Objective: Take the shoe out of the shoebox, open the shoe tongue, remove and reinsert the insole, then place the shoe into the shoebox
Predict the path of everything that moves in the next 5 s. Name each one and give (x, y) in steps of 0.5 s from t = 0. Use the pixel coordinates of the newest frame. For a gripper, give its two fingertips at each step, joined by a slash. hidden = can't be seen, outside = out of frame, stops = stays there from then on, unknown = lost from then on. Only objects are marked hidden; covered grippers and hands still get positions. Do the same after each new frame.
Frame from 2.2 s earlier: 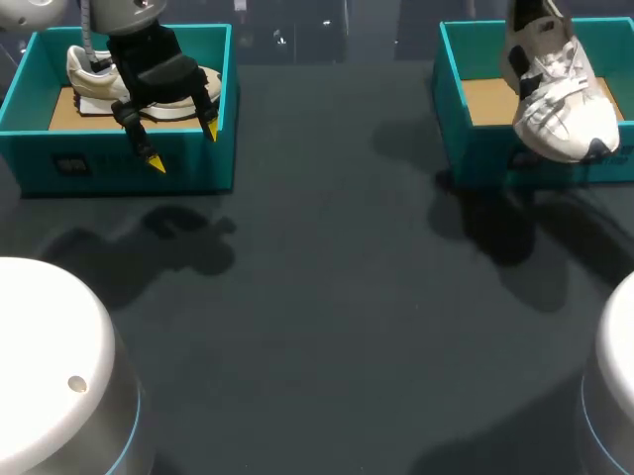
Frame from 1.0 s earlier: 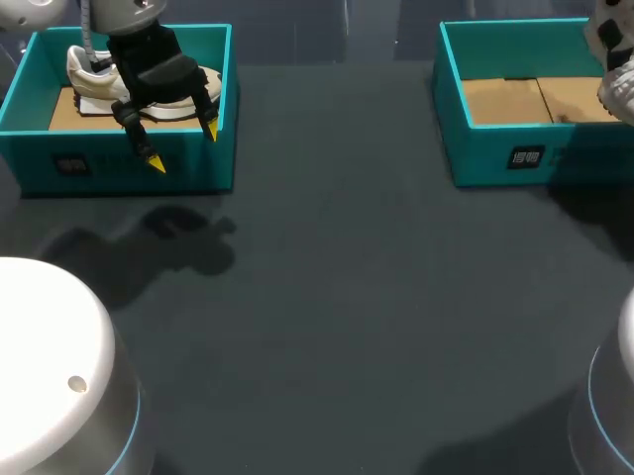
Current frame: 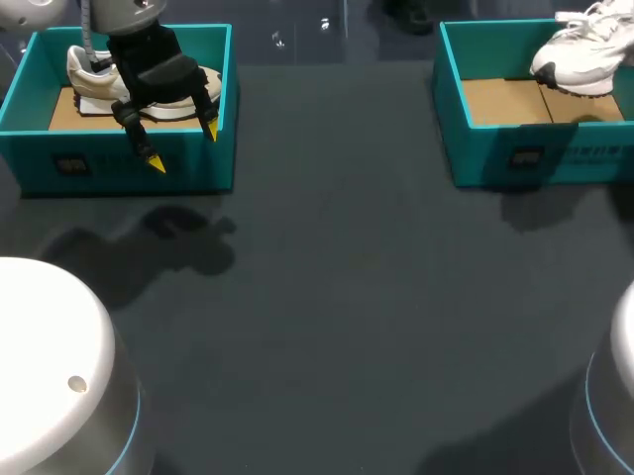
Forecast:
white sneaker: (591, 49) (579, 37) (568, 30) (566, 39) (562, 68) (562, 81) (563, 93) (563, 106) (563, 118) (560, 121) (557, 122)
robot's right gripper: outside outside outside outside outside outside outside outside outside outside (629, 126)/outside

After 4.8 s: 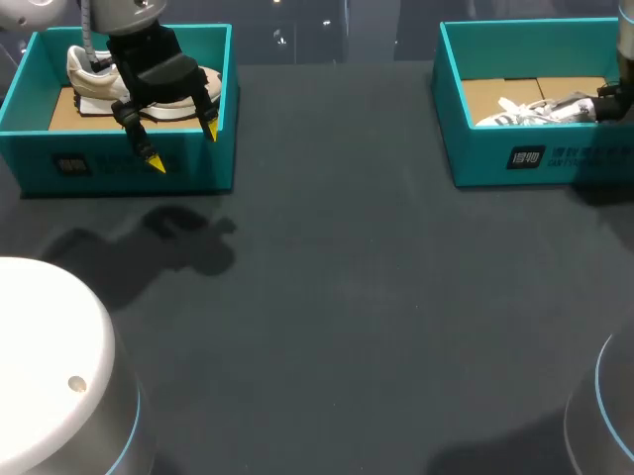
robot's left gripper: (207, 142)/(163, 171) (207, 142)/(163, 171) (207, 142)/(163, 171) (207, 142)/(163, 171) (207, 142)/(163, 171) (207, 142)/(162, 170) (148, 70)/(94, 84) (146, 62)/(90, 69) (112, 43)/(58, 46) (101, 32)/(50, 27) (91, 35)/(42, 30)
robot's right gripper: (631, 126)/outside (625, 126)/outside (624, 120)/outside (614, 89)/outside (617, 73)/outside stops

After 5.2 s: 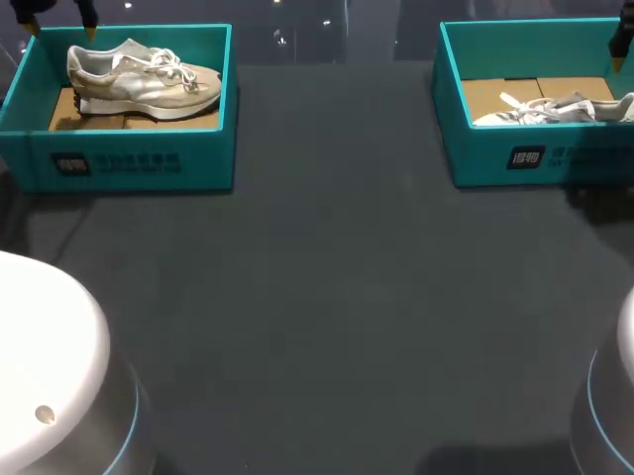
beige sneaker: (142, 83) (142, 83) (142, 83) (142, 83) (142, 83) (142, 81) (135, 67) (123, 45) (119, 24) (126, 13) (156, 41)
robot's left gripper: (87, 39)/(39, 36) (94, 50)/(48, 48) (95, 63)/(55, 61) (93, 75)/(59, 73) (91, 81)/(61, 78) (79, 83)/(71, 82) (64, 68)/(57, 67) (52, 46)/(44, 45) (35, 18)/(26, 17) outside (57, 17)/(47, 15)

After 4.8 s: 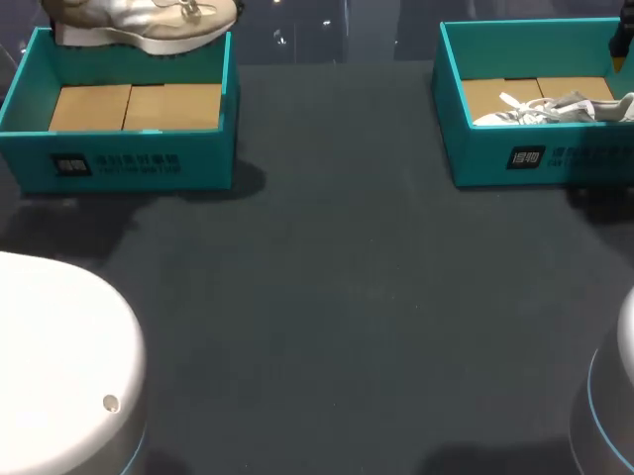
beige sneaker: (141, 14) (178, 81) (229, 182) (274, 233) (306, 260) (332, 279) (351, 299) (369, 319) (374, 323) stops
robot's left gripper: outside (83, 64)/(72, 61) (128, 156)/(117, 152) (178, 196)/(168, 192) (190, 203)/(181, 200) (225, 240)/(216, 237) (263, 269)/(254, 266) (276, 282)/(268, 279) (283, 289)/(274, 286) (286, 294)/(277, 291) (305, 291)/(265, 281)

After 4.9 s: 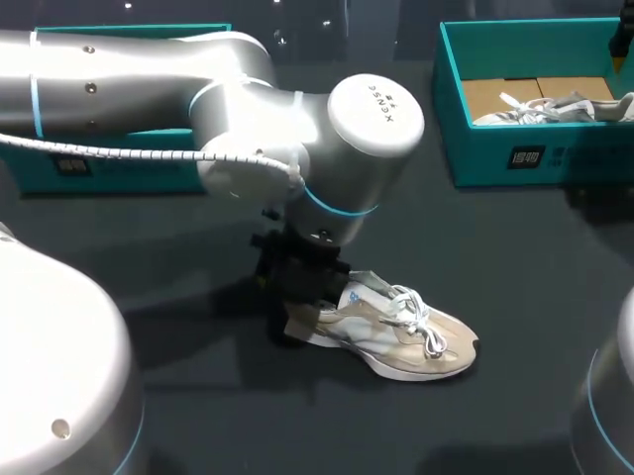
robot's left gripper: (298, 294)/(266, 285) (293, 267)/(234, 265) (266, 249)/(207, 259) (248, 231)/(198, 257) (222, 232)/(184, 265) (210, 233)/(181, 271) (221, 255)/(200, 295) (220, 262)/(204, 304) (239, 274)/(226, 317) (265, 272)/(251, 315) (286, 271)/(270, 313)

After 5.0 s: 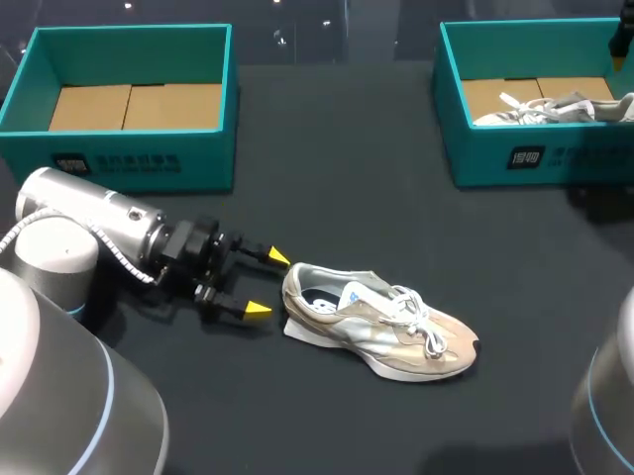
beige sneaker: (375, 324) (375, 324) (375, 324) (375, 324) (375, 324) (376, 318) (369, 315) stops
robot's left gripper: (286, 271)/(270, 313) (300, 276)/(283, 317) (307, 281)/(288, 322) (318, 285)/(298, 326) (328, 291)/(308, 332) (329, 290)/(315, 328) (317, 294)/(308, 333) stops
robot's right gripper: (616, 71)/outside (616, 71)/outside (616, 72)/outside (616, 71)/outside (616, 71)/outside (616, 71)/outside (616, 72)/outside (616, 71)/outside (616, 71)/outside (607, 77)/outside (513, 112)/(574, 115)

